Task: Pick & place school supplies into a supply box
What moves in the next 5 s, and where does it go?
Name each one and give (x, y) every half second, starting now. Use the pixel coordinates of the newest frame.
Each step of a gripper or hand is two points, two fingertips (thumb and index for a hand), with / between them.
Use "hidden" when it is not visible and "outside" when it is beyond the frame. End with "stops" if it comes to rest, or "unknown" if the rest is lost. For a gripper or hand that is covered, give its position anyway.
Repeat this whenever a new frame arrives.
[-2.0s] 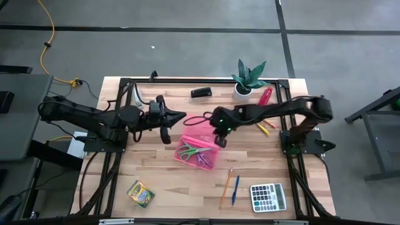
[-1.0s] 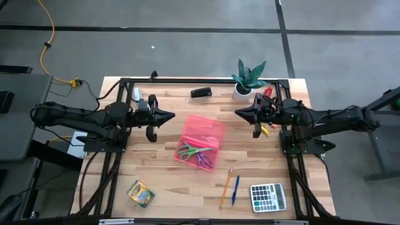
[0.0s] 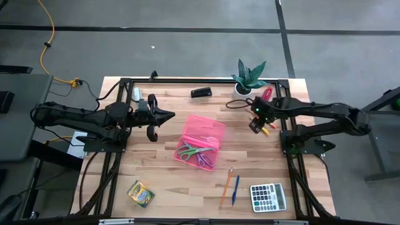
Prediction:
yellow pen: (259, 126) (259, 126) (259, 126) (252, 126) (239, 126) (226, 126) (214, 129) (205, 143) (204, 151) stops
robot's right gripper: (255, 123)/(260, 118) (255, 125)/(260, 121) (257, 126)/(259, 125) (250, 126)/(250, 126) (224, 122)/(224, 122) (224, 123)/(224, 123) (215, 124)/(215, 124) (200, 144)/(200, 144) (203, 149)/(203, 149) (203, 153)/(204, 147) (219, 144)/(221, 138)

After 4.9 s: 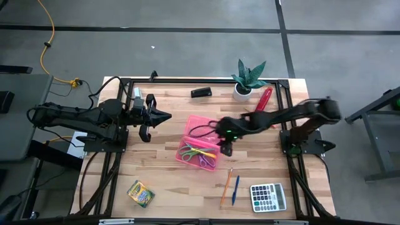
orange pencil: (261, 119) hidden hidden hidden (261, 119) (261, 119) (260, 119) hidden (216, 136) (210, 128) (206, 128)
robot's right gripper: (217, 145)/(218, 139) (224, 121)/(226, 115) (226, 120)/(227, 113) (234, 114)/(238, 110) (262, 121)/(267, 118) (261, 121)/(265, 117) (261, 122)/(262, 121) (256, 134)/(256, 134) (223, 145)/(223, 145) (209, 129)/(209, 129) (208, 131)/(208, 131)

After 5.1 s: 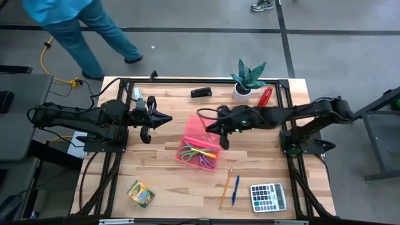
orange pencil: (206, 128) (205, 136) (204, 144) (202, 149) (201, 152) (202, 151) (203, 151) stops
passerby's hand: outside outside (148, 24)/(145, 27) (172, 22)/(169, 26) (223, 32)/(219, 36) (291, 67)/(287, 70) (332, 93)/(327, 96) outside outside outside outside
robot's right gripper: (206, 130)/(206, 130) (201, 143)/(201, 143) (207, 148)/(207, 148) (209, 154)/(209, 152) (213, 154)/(212, 149) (206, 156)/(206, 155) (197, 154)/(197, 154) (196, 152)/(196, 152) (194, 152)/(194, 152) (198, 152)/(198, 152) (203, 142)/(203, 142)

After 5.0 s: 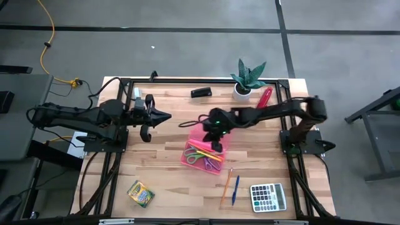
orange pencil: (226, 187) (226, 187) (226, 187) (226, 187) (226, 187) (226, 187) (227, 187) (228, 186) (230, 180) (238, 173) (240, 159)
robot's right gripper: (203, 142)/(203, 142) (218, 131)/(218, 131) (220, 130)/(220, 130) (224, 147)/(224, 147) (232, 179)/(236, 177) (224, 187)/(230, 187) (227, 184)/(233, 185) (230, 183)/(233, 183) (230, 179)/(230, 179) (236, 170)/(236, 170) (242, 161)/(242, 161)

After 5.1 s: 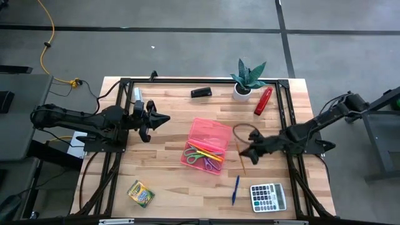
orange pencil: (240, 156) (229, 131) (227, 128) (221, 134) (208, 153) (207, 159) stops
robot's right gripper: (240, 155)/(240, 155) (229, 130)/(229, 130) (229, 125)/(229, 125) (219, 130)/(219, 130) (202, 154)/(202, 154) (207, 156)/(207, 156) (206, 158)/(207, 155) (219, 149)/(220, 142) (221, 132)/(222, 125) stops

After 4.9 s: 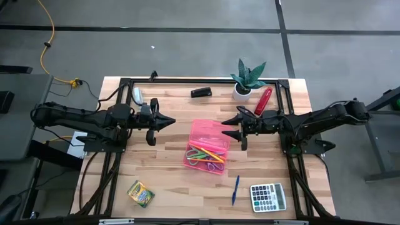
blue pen: (236, 190) (236, 190) (236, 190) (238, 190) (240, 188) (238, 165) (223, 139) (213, 127) (212, 127) (209, 136) (209, 153)
robot's right gripper: (221, 132)/(221, 124) (236, 158)/(240, 155) (236, 183)/(244, 183) (234, 187)/(241, 188) (240, 183)/(240, 183) (236, 162)/(236, 162) (223, 138)/(223, 138) (212, 123)/(212, 123) (211, 125)/(211, 125) (209, 133)/(209, 133) (208, 154)/(208, 154)

